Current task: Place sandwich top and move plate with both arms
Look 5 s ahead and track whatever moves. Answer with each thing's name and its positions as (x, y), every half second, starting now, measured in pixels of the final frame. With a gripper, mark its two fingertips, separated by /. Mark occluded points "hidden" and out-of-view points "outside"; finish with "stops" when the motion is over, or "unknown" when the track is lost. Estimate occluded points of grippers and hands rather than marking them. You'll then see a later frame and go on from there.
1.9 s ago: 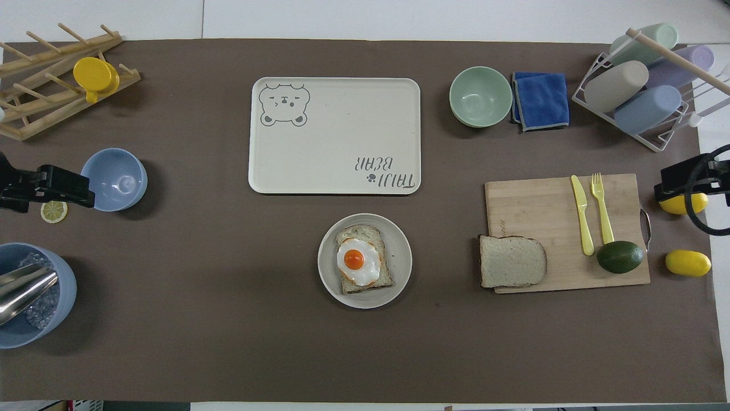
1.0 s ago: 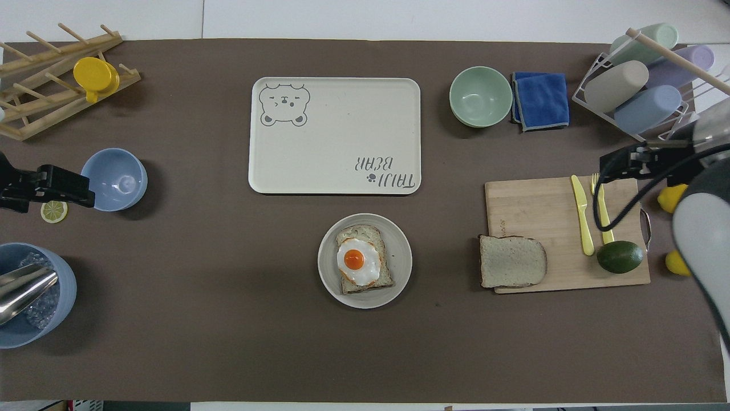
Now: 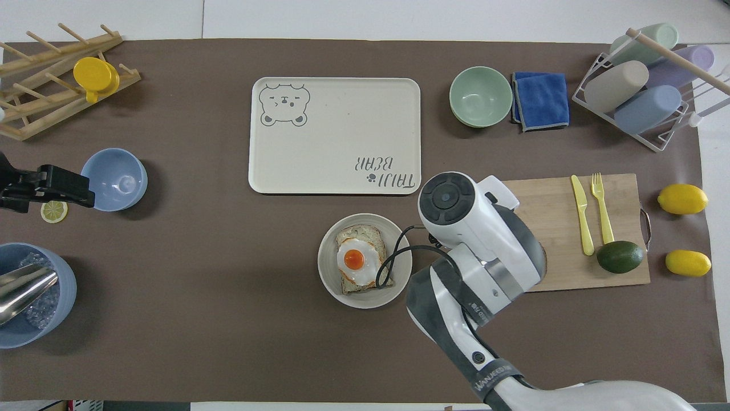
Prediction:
plain bread slice: (512, 261) (512, 261) (512, 261) (506, 261) (488, 259) (393, 243) (362, 244) stops
robot's left gripper: (86, 198)/(24, 204) (86, 198)/(24, 204) (86, 198)/(23, 204) (86, 199)/(24, 205) (86, 199)/(24, 205) (88, 199)/(26, 205) (91, 198)/(29, 204) (95, 198)/(35, 204) (101, 198)/(42, 204) (167, 201)/(115, 205) (246, 221)/(199, 223)
robot's right gripper: (492, 246)/(449, 242) (497, 255)/(461, 252) (501, 265)/(470, 263) (501, 273)/(477, 271) (477, 273)/(470, 273) (403, 260)/(398, 261) (369, 263)/(365, 264) (354, 270)/(350, 271) (350, 262)/(327, 266) (392, 223)/(344, 222) (554, 188)/(496, 179)

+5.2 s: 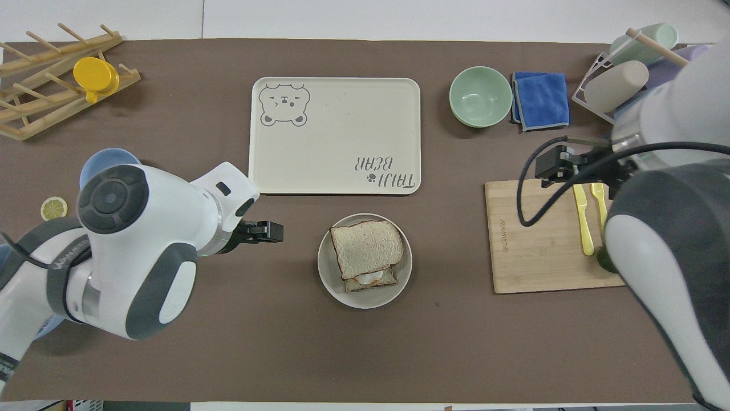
plain bread slice: (366, 248) (366, 248) (366, 248) (366, 248) (366, 248) (349, 213) (328, 165) (326, 117) stops
round white plate: (364, 260) (364, 260) (364, 260) (364, 260) (363, 260) (349, 228) (332, 182) (329, 133) (334, 128) stops
bread slice with fried egg: (365, 259) (365, 259) (365, 259) (365, 259) (364, 259) (351, 228) (334, 183) (331, 137) (335, 130) stops
robot's left gripper: (275, 235)/(229, 236) (308, 246)/(273, 248) (325, 249)/(296, 250) (327, 253)/(306, 254) (323, 255)/(315, 255) (318, 250)/(316, 250) (280, 185)/(278, 185) (283, 138)/(282, 138) (289, 131)/(288, 131) (289, 131)/(287, 131) (293, 124)/(267, 130)
robot's right gripper: (613, 193)/(551, 183) (713, 194)/(648, 192) (709, 186)/(644, 187) outside/(669, 185) stops

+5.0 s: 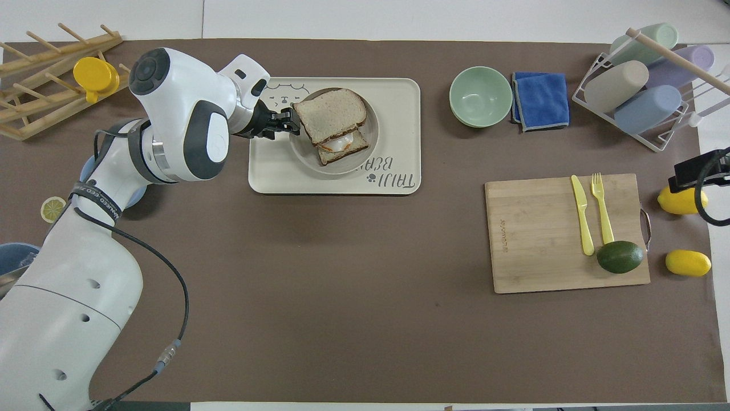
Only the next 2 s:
robot's left gripper: (294, 126)/(270, 131) (217, 98)/(178, 109) (119, 131)/(62, 138) (115, 197)/(56, 202) (121, 196)/(61, 201)

